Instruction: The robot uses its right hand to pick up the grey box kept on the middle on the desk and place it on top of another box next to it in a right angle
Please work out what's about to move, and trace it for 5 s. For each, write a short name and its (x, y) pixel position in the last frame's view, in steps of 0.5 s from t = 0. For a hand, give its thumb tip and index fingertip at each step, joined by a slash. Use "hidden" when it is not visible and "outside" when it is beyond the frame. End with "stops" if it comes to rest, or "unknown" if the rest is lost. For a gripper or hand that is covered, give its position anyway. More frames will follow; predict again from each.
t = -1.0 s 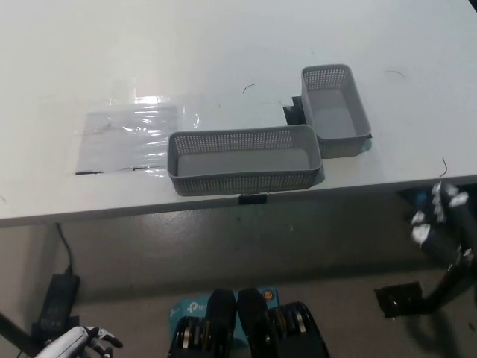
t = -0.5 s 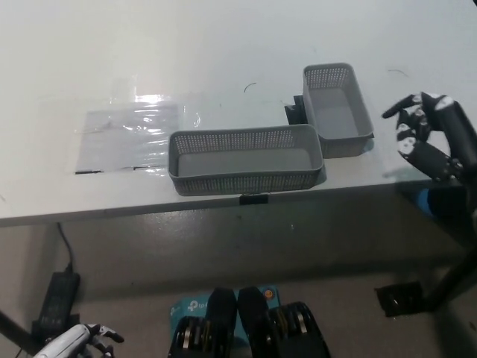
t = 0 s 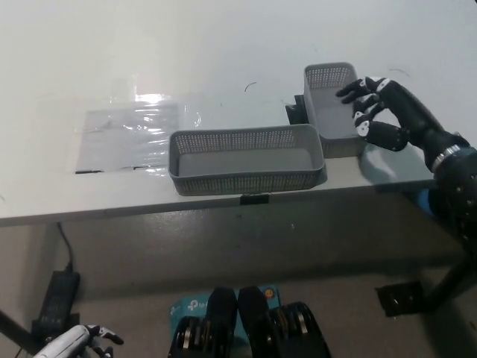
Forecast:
small grey perforated basket: (338, 110) (338, 110) (342, 109) (358, 105) (358, 108) (349, 110) (355, 103) (367, 100) (367, 95) (379, 89) (364, 50)
left robot hand: (112, 351)/(123, 343) (111, 349)/(122, 340) (109, 345)/(120, 338) (108, 345)/(120, 338) (108, 344)/(120, 340) (107, 343)/(119, 340) (107, 342)/(119, 337) stops
right robot hand: (358, 113)/(336, 95) (335, 139)/(321, 96) (335, 164)/(317, 125) (353, 154)/(337, 118) (354, 148)/(337, 118) (341, 149)/(322, 122) (345, 139)/(333, 117) (350, 122)/(351, 105) (351, 116)/(354, 101) (364, 112)/(364, 97) (348, 88)/(346, 69)

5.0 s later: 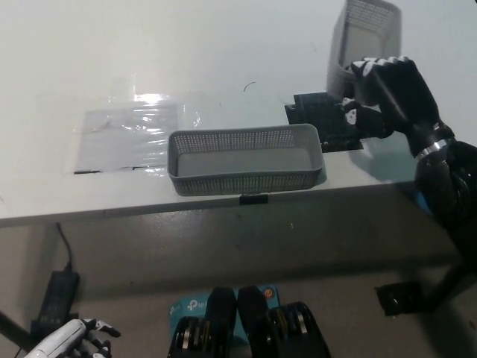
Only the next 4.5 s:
small grey perforated basket: (364, 50) (303, 62) (272, 103) (265, 124) (262, 130) (253, 137) (236, 133) stops
left robot hand: (109, 343)/(120, 335) (109, 343)/(120, 336) (109, 344)/(121, 336) (109, 344)/(121, 337) (110, 344)/(121, 337) (110, 343)/(121, 337) (110, 345)/(121, 340) (107, 349)/(121, 346) stops
right robot hand: (348, 88)/(346, 69) (294, 111)/(288, 87) (265, 144)/(257, 125) (259, 163)/(251, 146) (256, 171)/(246, 155) (251, 187)/(232, 163) (260, 208)/(221, 149) (263, 200)/(220, 137) (291, 188)/(253, 112) (366, 187)/(361, 142)

